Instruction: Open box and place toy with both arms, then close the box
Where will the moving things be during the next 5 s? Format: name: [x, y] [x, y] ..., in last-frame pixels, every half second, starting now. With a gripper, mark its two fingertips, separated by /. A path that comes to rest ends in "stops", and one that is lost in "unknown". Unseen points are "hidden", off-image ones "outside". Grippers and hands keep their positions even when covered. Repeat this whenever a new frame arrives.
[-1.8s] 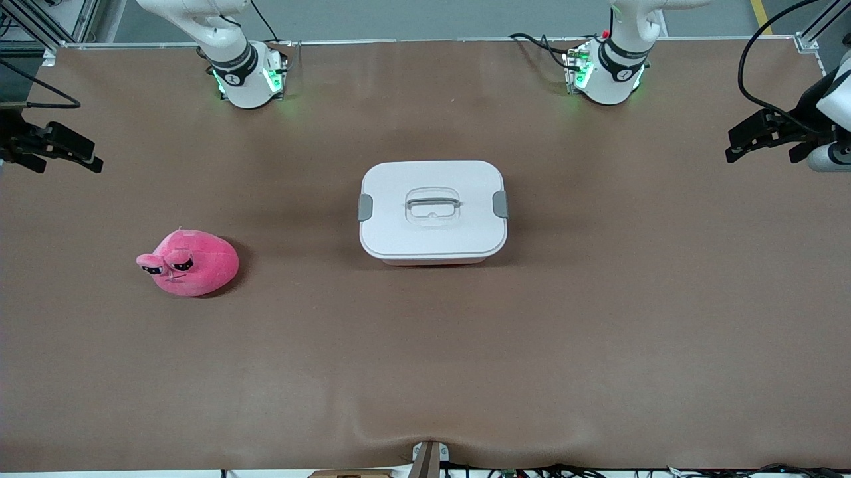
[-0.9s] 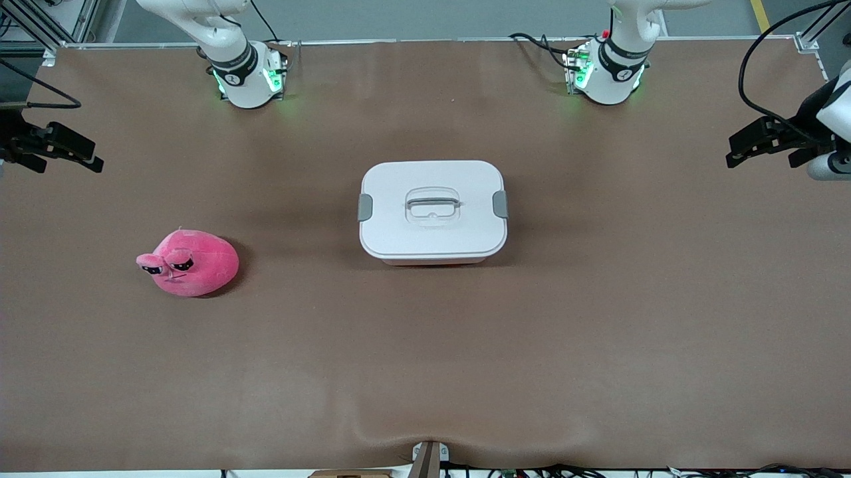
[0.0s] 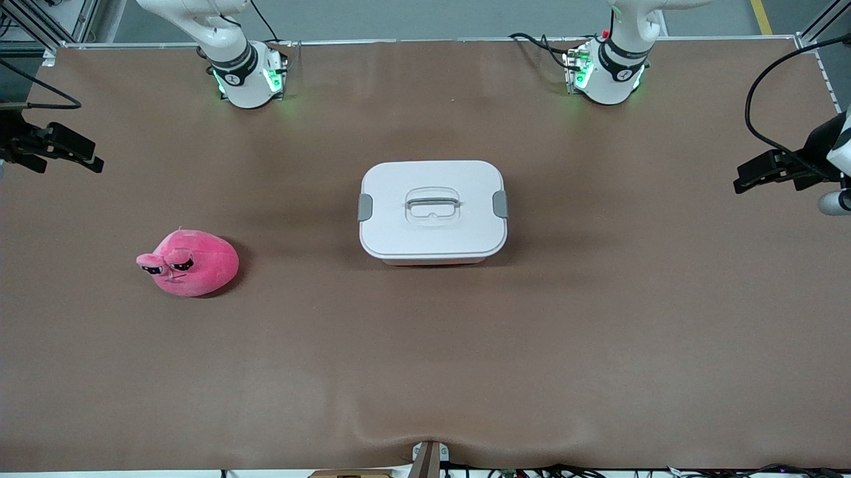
robot's left gripper: [738, 189]/[793, 186] [717, 204]/[767, 192] [692, 216]/[739, 197] [659, 219]/[700, 194] [619, 222]/[654, 190] [587, 228]/[616, 192] [557, 234]/[580, 195] [522, 240]/[539, 199] [494, 240]/[508, 200] [464, 236]/[473, 197] [442, 233]/[445, 194]
robot's right gripper: [47, 168]/[100, 168] [49, 169]/[101, 168] [55, 176]/[107, 176] [78, 203]/[127, 200] [102, 224]/[147, 219] [116, 239]/[162, 231] [139, 263]/[182, 247] [149, 264]/[190, 246] [161, 265]/[200, 247] [166, 266]/[203, 248] [169, 264]/[198, 250]

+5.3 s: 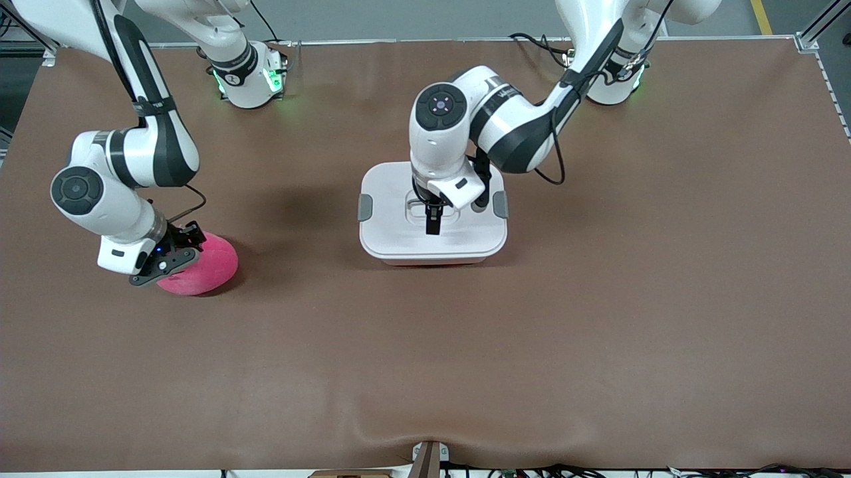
white box lid with handle: [432, 210] [432, 210] [432, 210] [432, 211] [432, 212] [430, 210] [438, 212] [462, 220] [485, 228] [519, 233] [552, 238]
pink plush toy: [191, 263] [195, 262] [194, 263] [178, 276] [163, 288] [168, 292] [192, 291] [226, 281] [260, 271] [293, 241] [327, 211]
robot's left gripper: [432, 229]/[434, 192] [428, 223]/[428, 187] [433, 221]/[433, 191] [433, 212]/[433, 202] [433, 207]/[433, 205] [431, 202]/[431, 199] [432, 203]/[432, 200] [448, 208]/[448, 205] [485, 221]/[485, 217] [518, 230]/[517, 227] [554, 229]/[553, 226]
robot's right gripper: [170, 262]/[198, 249] [180, 259]/[192, 253] [182, 258]/[189, 255] [151, 271]/[157, 267] [136, 280]/[141, 275] [144, 283]/[147, 276] [184, 282]/[186, 276] [223, 269]/[223, 263] [257, 253]/[256, 247] [308, 222]/[306, 217] [337, 187]/[334, 181]

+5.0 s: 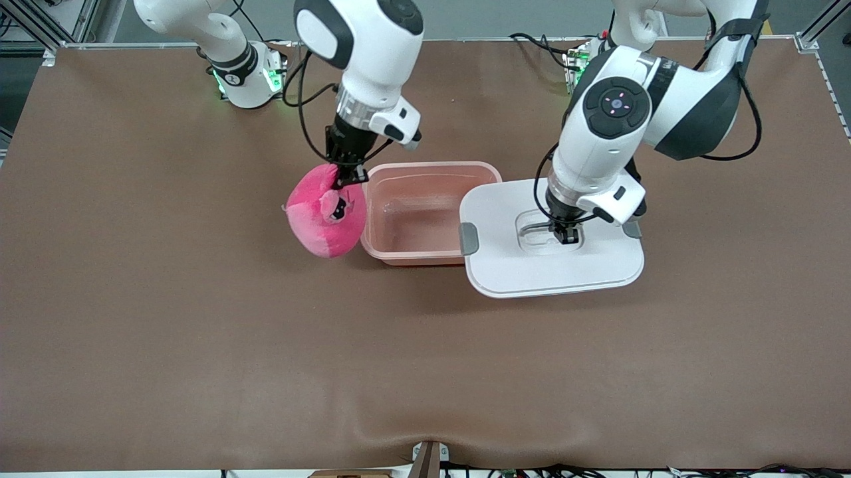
white box lid with handle: [552, 238] [580, 236] [608, 232] [616, 231] [616, 230] [616, 230] [604, 227] [577, 221] [541, 218] [504, 217] [478, 214]
pink plush toy: [326, 211] [354, 193] [363, 195] [394, 203] [424, 217] stops
robot's left gripper: [553, 229]/[553, 226] [588, 229]/[588, 226] [613, 227]/[613, 224] [622, 225]/[621, 222] [621, 225]/[621, 221] [621, 224]/[620, 221] [616, 223]/[615, 220] [581, 214]/[581, 211] [543, 211]/[542, 208] [507, 212]/[506, 209] [479, 209]/[479, 206]
robot's right gripper: [336, 188]/[333, 182] [363, 166]/[361, 161] [376, 172]/[373, 167] [395, 173]/[380, 149] [384, 184]/[369, 150] [313, 226]/[315, 186] [214, 259]/[242, 222] [123, 272]/[165, 242] [96, 297]/[145, 278] [113, 316]/[153, 309] [137, 298]/[175, 291]

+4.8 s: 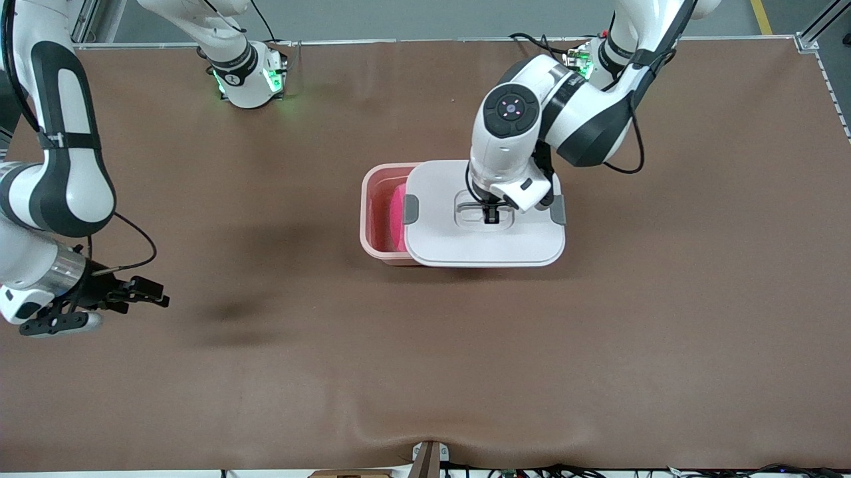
white box lid with handle: [485, 214] [460, 214] [448, 213] [439, 213] [435, 212] stops
robot's left gripper: [485, 209]/[485, 206] [462, 209]/[462, 206] [449, 207]/[449, 204] [440, 207]/[440, 205] [434, 205]/[434, 202] [435, 207]/[435, 204] [432, 204]/[432, 201] [433, 206]/[433, 203] [433, 206]/[433, 203] [435, 214]/[434, 200] [438, 218]/[435, 183]
robot's right gripper: [128, 309]/[166, 303] [152, 243]/[187, 233] [121, 180]/[160, 167] [86, 182]/[130, 170] [68, 203]/[117, 195] [53, 182]/[105, 174] [38, 169]/[92, 163] [40, 167]/[93, 162] [43, 167]/[95, 163] [56, 169]/[108, 163] [53, 169]/[105, 164]

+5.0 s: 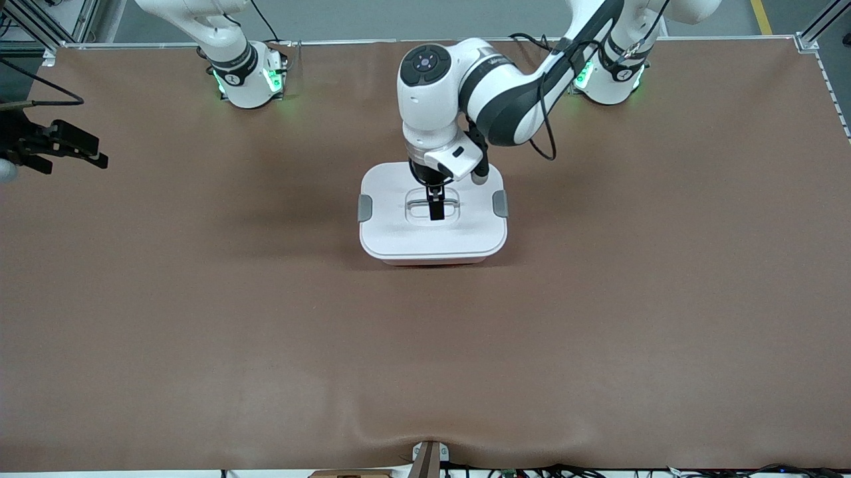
robot's left gripper: [437, 218]/[434, 183] [472, 233]/[471, 195] [529, 245]/[532, 203] [564, 249]/[573, 205] [616, 246]/[633, 203] [672, 254]/[697, 214] [718, 249]/[751, 215] [756, 199]/[796, 175] [758, 166]/[807, 151] [758, 134]/[817, 124] [738, 134]/[800, 127]

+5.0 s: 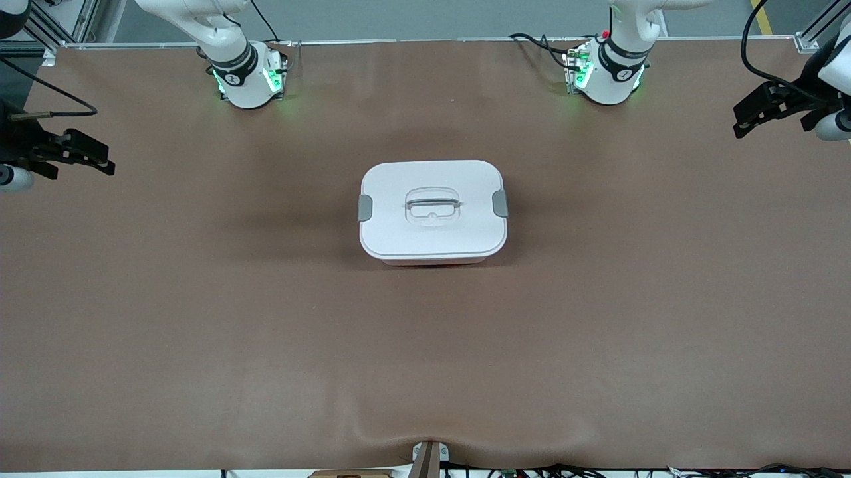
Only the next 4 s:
robot's left gripper: [738, 134]/[800, 127] [737, 140]/[798, 134] [733, 148]/[793, 143] [734, 152]/[794, 147] [735, 154]/[795, 149] [731, 161]/[790, 156] [729, 164]/[788, 159] [730, 161]/[787, 157] [735, 161]/[791, 156]
robot's right gripper: [59, 175]/[112, 171] [50, 164]/[105, 160] [46, 162]/[102, 157] [50, 156]/[105, 152] [42, 157]/[97, 154] [44, 159]/[99, 155] stops

